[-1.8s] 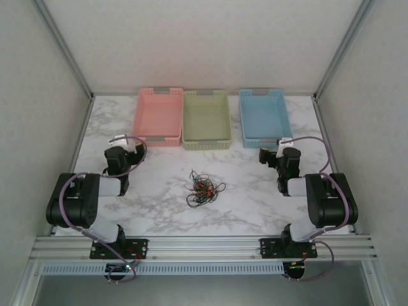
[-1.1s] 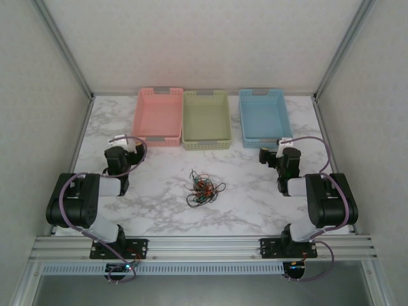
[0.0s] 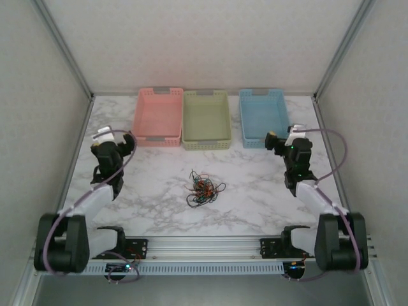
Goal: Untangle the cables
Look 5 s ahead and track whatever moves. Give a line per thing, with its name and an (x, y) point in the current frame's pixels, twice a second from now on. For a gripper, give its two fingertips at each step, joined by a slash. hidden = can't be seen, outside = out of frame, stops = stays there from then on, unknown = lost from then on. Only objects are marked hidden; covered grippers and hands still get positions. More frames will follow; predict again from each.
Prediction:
black cable: (203, 189) (203, 189) (203, 189) (203, 189) (203, 189) (204, 190) (199, 180) (195, 176) (197, 177) (194, 179) (194, 180)
short black cable: (201, 187) (201, 187) (201, 187) (201, 187) (202, 187) (202, 187) (200, 179) (198, 175) (199, 176) (196, 178) (196, 178)
tangled multicolored cable bundle: (204, 191) (204, 191) (204, 191) (204, 191) (204, 191) (204, 191) (201, 182) (199, 178) (199, 179) (197, 181) (196, 182)
orange cable: (203, 187) (203, 187) (203, 187) (203, 187) (204, 187) (204, 188) (201, 178) (199, 175) (199, 176) (197, 177) (197, 178)
teal cable: (203, 190) (203, 190) (203, 190) (203, 190) (203, 190) (203, 190) (202, 184) stops
robot's left gripper: (100, 142)/(123, 132) (99, 135)/(117, 119) (107, 163)/(129, 154) (108, 168)/(129, 159) (108, 168)/(129, 159) (108, 168)/(129, 159) (110, 168)/(131, 159) (127, 161)/(142, 155) (162, 167)/(176, 165) (166, 164)/(178, 162) (167, 169)/(178, 168)
robot's right gripper: (271, 132)/(294, 135) (267, 134)/(282, 142) (223, 165)/(234, 166) (187, 169)/(194, 167) (188, 168)/(194, 166) (188, 173)/(189, 172) (186, 166)/(187, 166) (184, 154)/(184, 154) (186, 161)/(186, 161) stops

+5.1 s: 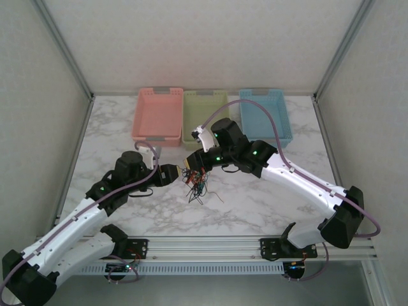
black cable: (194, 180) (194, 180) (198, 172) (193, 154) (174, 159) (156, 163) (118, 163) (79, 163) (88, 154) (128, 140) (157, 125)
short black cable: (196, 178) (196, 178) (204, 171) (237, 156) (238, 170) (241, 178) stops
tangled multicolored cable bundle: (196, 182) (196, 182) (204, 176) (235, 162) (237, 175) (238, 184) stops
orange cable: (197, 178) (197, 178) (205, 172) (233, 157) (236, 171) (238, 180) (240, 180) stops
teal cable: (199, 183) (199, 183) (207, 178) (236, 164) (238, 178) (238, 188) stops
robot's left gripper: (169, 169)/(177, 168) (171, 168)/(177, 167) (162, 165)/(163, 165) (112, 156)/(112, 156) (78, 159)/(78, 159) (36, 151)/(36, 151) outside outside (79, 98)/(79, 98) (111, 101)/(111, 101) (116, 43)/(116, 43)
robot's right gripper: (185, 163)/(185, 163) (185, 163)/(185, 163) (194, 156)/(194, 156) (250, 139)/(250, 139) (251, 157)/(251, 157) (253, 167)/(253, 167) (254, 168)/(254, 168) stops

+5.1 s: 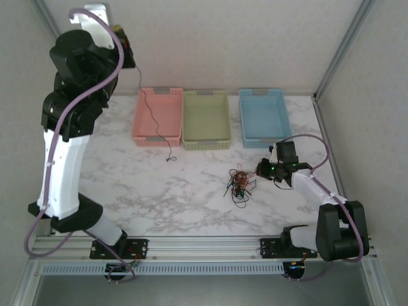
black cable: (154, 121) (138, 104) (157, 91) (145, 86) (147, 102) (147, 117) stops
short black cable: (244, 179) (244, 179) (243, 179) (242, 180) (242, 180) (242, 180) (242, 181) (242, 182) (240, 184) (235, 184) (227, 180)
tangled multicolored cable bundle: (241, 185) (241, 185) (240, 185) (239, 185) (239, 185) (239, 186) (239, 186) (239, 187) (238, 189) (233, 189) (224, 185)
orange cable: (242, 179) (242, 179) (241, 180) (240, 180) (240, 180) (240, 181) (240, 182) (240, 184) (240, 189) (235, 190) (226, 186)
teal cable: (240, 189) (240, 189) (239, 189) (238, 190) (238, 190) (238, 190) (238, 190) (238, 190) (236, 190) (232, 188) (223, 184)
robot's left gripper: (113, 31)/(113, 31) outside outside outside (139, 39)/(139, 39) (147, 104)/(147, 104) (142, 107)/(157, 102) (172, 125)/(188, 124) (199, 175)/(211, 181) (204, 175)/(214, 183) (199, 176)/(208, 184)
robot's right gripper: (257, 169)/(257, 169) (257, 170)/(257, 170) (256, 171)/(256, 171) (256, 172)/(256, 172) (256, 172)/(256, 172) (256, 171)/(256, 171) (256, 172)/(256, 172) (254, 166)/(254, 166) (243, 165)/(243, 165) (236, 167)/(236, 167) (226, 163)/(227, 163)

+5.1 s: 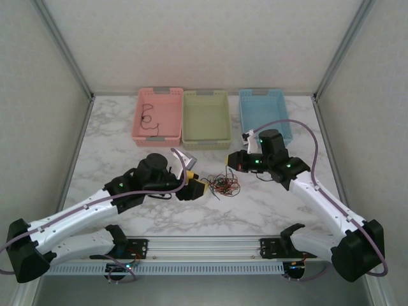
short black cable: (226, 179) (223, 174) (221, 174) (221, 175) (220, 175) (219, 174) (217, 168) (219, 164) (222, 159) (205, 136) (168, 107)
tangled multicolored cable bundle: (222, 184) (220, 180) (218, 180) (217, 180) (217, 181) (215, 180) (208, 172) (191, 171) (175, 170) (165, 169) (164, 170)
orange cable: (224, 185) (221, 180) (219, 180) (219, 180) (219, 181) (217, 180) (211, 171) (197, 169) (182, 166) (173, 164) (173, 165)
teal cable: (221, 183) (219, 179) (217, 178) (217, 179) (217, 179) (215, 179) (208, 171) (191, 170) (175, 168) (165, 168) (164, 169)
robot's left gripper: (197, 175)/(206, 183) (189, 173)/(200, 181) (191, 177)/(200, 185) (189, 175)/(198, 180) (185, 173)/(196, 179) (195, 176)/(198, 178) (179, 166)/(179, 166) (142, 165)/(143, 165) (143, 166)/(143, 166) (142, 166)/(142, 166) (139, 168)/(140, 168)
robot's right gripper: (225, 161)/(225, 161) (222, 155)/(222, 155) (219, 154)/(220, 154) (219, 154)/(220, 154) (219, 155)/(220, 155) (219, 156)/(219, 156) (236, 153)/(236, 153) (262, 156)/(262, 156) (255, 158)/(255, 158) (222, 119)/(223, 119) (178, 91)/(179, 91)

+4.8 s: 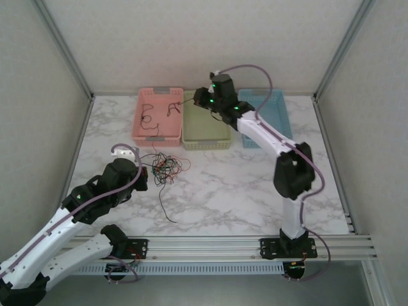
short black cable: (177, 106) (154, 108) (161, 122) stops
tangled multicolored cable bundle: (164, 170) (164, 171) (164, 171) (167, 173) (173, 174) (178, 175) (180, 175) (182, 173) (176, 171) (168, 169) (164, 168)
orange cable: (173, 165) (172, 166) (172, 166) (176, 167) (181, 168) (186, 170) (189, 171) (189, 169) (190, 166) (203, 163) (210, 160)
teal cable: (164, 168) (164, 169) (164, 169) (168, 170) (173, 172) (179, 173) (182, 172) (183, 170) (178, 170) (218, 177) (237, 185)
robot's left gripper: (140, 167)/(140, 167) (140, 169)/(140, 169) (140, 169)/(140, 169) (142, 170)/(143, 170) (148, 170)/(148, 170) (151, 172)/(152, 172) (154, 171)/(154, 171) (155, 169)/(155, 169) (144, 168)/(145, 168) (132, 168)/(132, 168) (134, 168)/(134, 168)
robot's right gripper: (194, 93)/(194, 93) (170, 93)/(170, 93) (161, 104)/(172, 106) (162, 95)/(174, 93) (200, 146)/(211, 141) (210, 170)/(218, 166) (203, 171)/(209, 168) (200, 172)/(203, 171) (215, 162)/(216, 162) (256, 152)/(256, 152) (250, 152)/(250, 152)

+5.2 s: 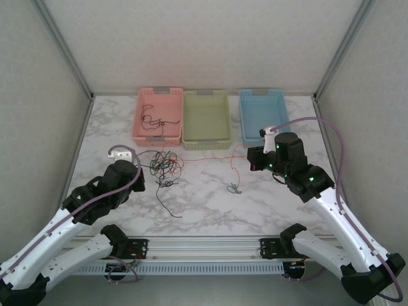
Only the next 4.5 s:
tangled multicolored cable bundle: (164, 169) (176, 170) (182, 169) (177, 166) (171, 164) (174, 169) (181, 176) stops
orange cable: (210, 159) (215, 152) (220, 144) (229, 139) (234, 140) (221, 151) (215, 161) (213, 163) stops
teal cable: (234, 189) (229, 177) (231, 169) (247, 167) (262, 165) (236, 160) (226, 179) (226, 181) (224, 183) (223, 183)
robot's left gripper: (135, 168)/(135, 168) (144, 172)/(144, 172) (148, 172)/(148, 172) (143, 171)/(143, 171) (133, 169)/(134, 169) (135, 170)/(137, 170) (138, 170)/(156, 169) (195, 177)/(207, 179) (217, 179)/(229, 183) (213, 181)/(225, 186)
robot's right gripper: (247, 150)/(247, 150) (241, 137)/(241, 137) (256, 114)/(256, 114) (279, 109)/(279, 109) (289, 113)/(289, 113) (254, 122)/(254, 122) (233, 134)/(233, 134) (230, 136)/(230, 136) (231, 141)/(231, 141) (232, 141)/(232, 141)

